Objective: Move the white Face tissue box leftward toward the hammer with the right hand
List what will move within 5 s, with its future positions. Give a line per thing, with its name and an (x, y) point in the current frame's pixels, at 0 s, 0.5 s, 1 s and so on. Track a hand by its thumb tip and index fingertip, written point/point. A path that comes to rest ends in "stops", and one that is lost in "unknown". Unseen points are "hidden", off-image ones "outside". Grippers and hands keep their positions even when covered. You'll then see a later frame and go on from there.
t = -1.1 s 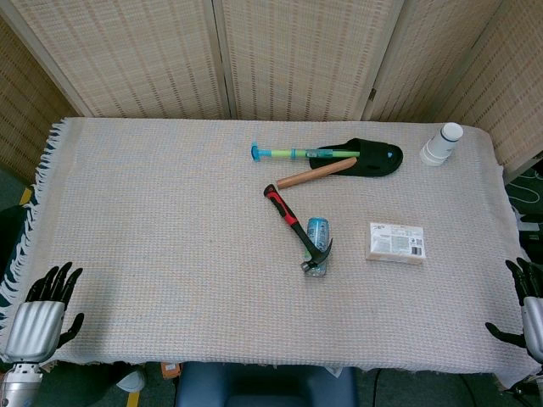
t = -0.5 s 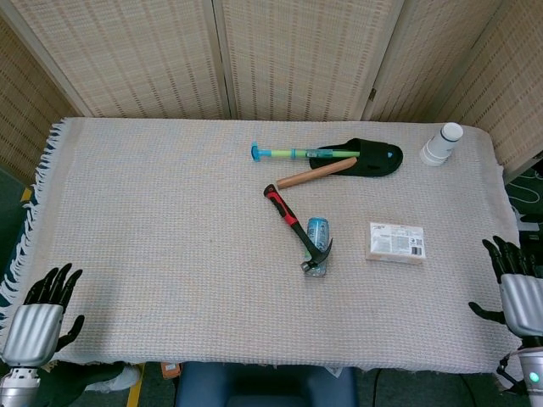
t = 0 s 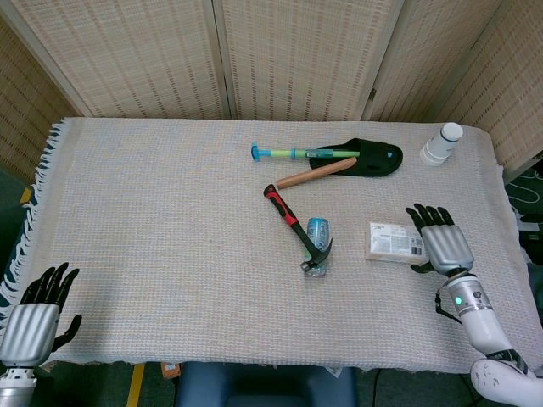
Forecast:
white Face tissue box: (395, 242) (395, 242) (395, 242) (395, 248) (386, 233) (396, 223) (386, 237) (388, 245) (391, 247) stops
right robot hand: (411, 266)/(406, 209) (391, 263)/(385, 210) (385, 267)/(378, 216) (383, 265)/(379, 228) (374, 249)/(380, 212) (393, 235)/(407, 196) (385, 249)/(394, 208) (389, 258)/(397, 217) (389, 265)/(396, 216) (397, 268)/(399, 215) (401, 266)/(404, 206)

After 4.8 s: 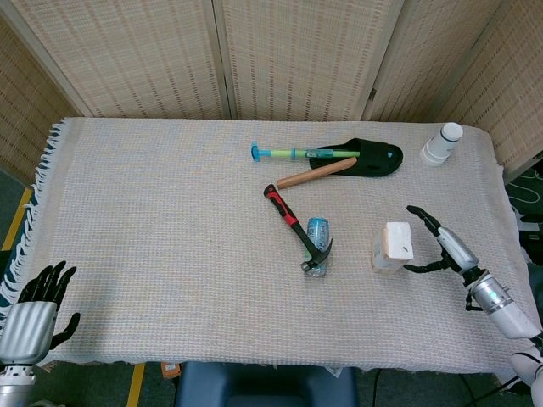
white Face tissue box: (392, 247) (392, 247) (392, 247) (392, 247) (384, 237) (373, 226) (367, 231) (366, 235) (374, 238) stops
right robot hand: (404, 266)/(407, 207) (398, 265)/(398, 204) (403, 262)/(398, 203) (396, 262)/(389, 208) (390, 251)/(389, 206) (383, 240)/(389, 200) (382, 244)/(386, 207) (384, 248)/(387, 213) (392, 253)/(393, 219) (395, 254)/(393, 220) (403, 260)/(404, 210)

